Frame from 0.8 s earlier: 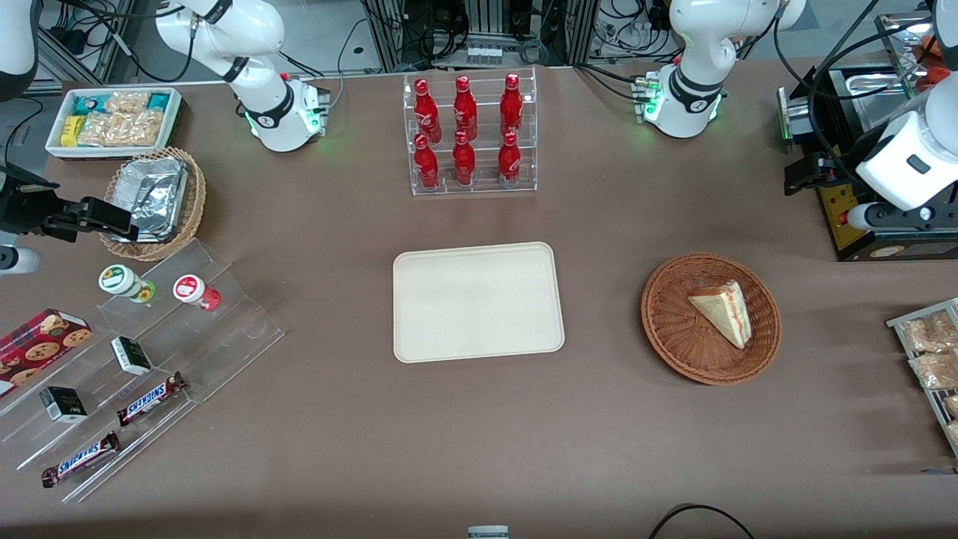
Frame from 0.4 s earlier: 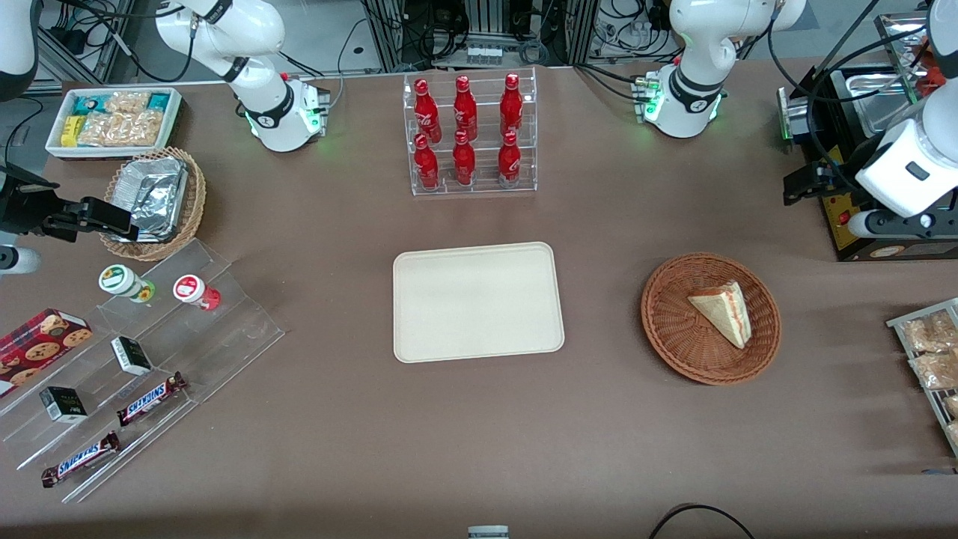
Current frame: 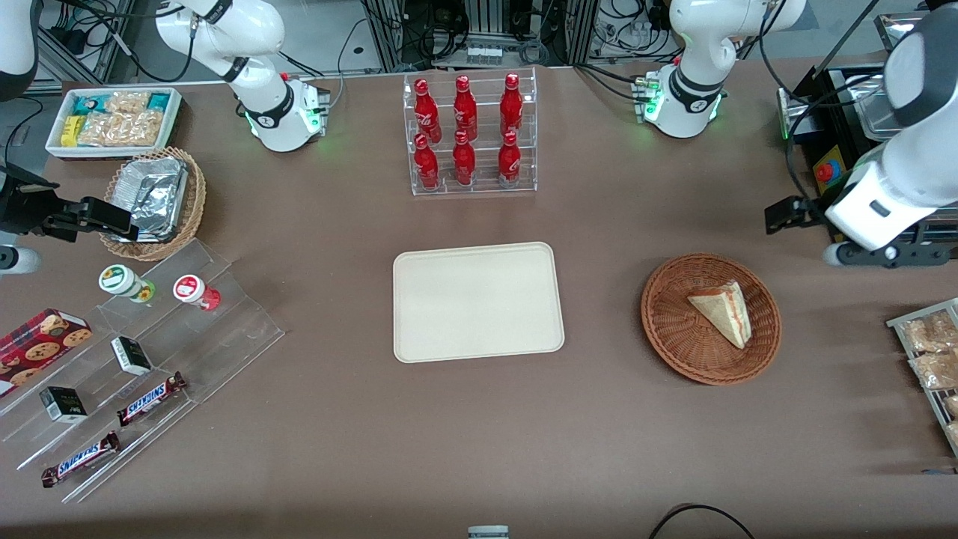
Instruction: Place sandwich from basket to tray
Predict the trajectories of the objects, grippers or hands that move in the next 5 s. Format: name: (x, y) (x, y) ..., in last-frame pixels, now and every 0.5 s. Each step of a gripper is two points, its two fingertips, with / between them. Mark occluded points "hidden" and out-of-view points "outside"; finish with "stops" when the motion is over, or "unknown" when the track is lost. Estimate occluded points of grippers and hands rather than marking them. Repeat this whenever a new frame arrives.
triangular sandwich: (724, 311) (724, 311) (724, 311) (724, 311) (724, 311) (724, 311) (726, 311) (691, 312) (628, 312) (559, 306) (490, 300)
gripper: (770, 229)/(828, 229) (741, 261)/(792, 261) (724, 282)/(769, 281) (724, 297)/(762, 281) (718, 308)/(750, 285) (711, 311)/(741, 288) (718, 304)/(731, 293) (703, 301)/(709, 297) (616, 297)/(623, 295) (541, 289)/(548, 289) (488, 287)/(495, 286)

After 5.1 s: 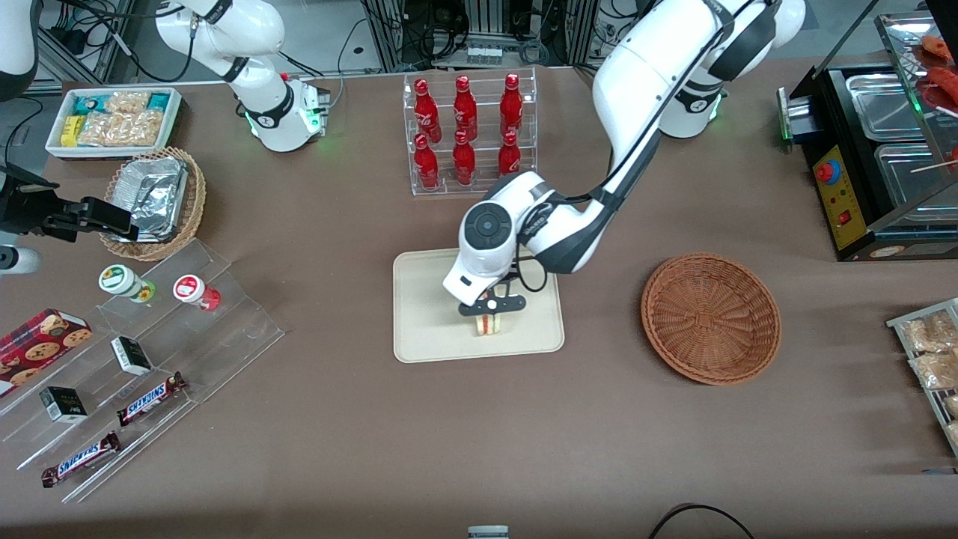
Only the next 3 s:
gripper: (483, 286)/(490, 285) (474, 280)/(481, 279) (474, 283)/(485, 282) (463, 293)/(502, 285) (497, 303)/(543, 290) (577, 325)/(626, 313) (650, 310)/(702, 303)

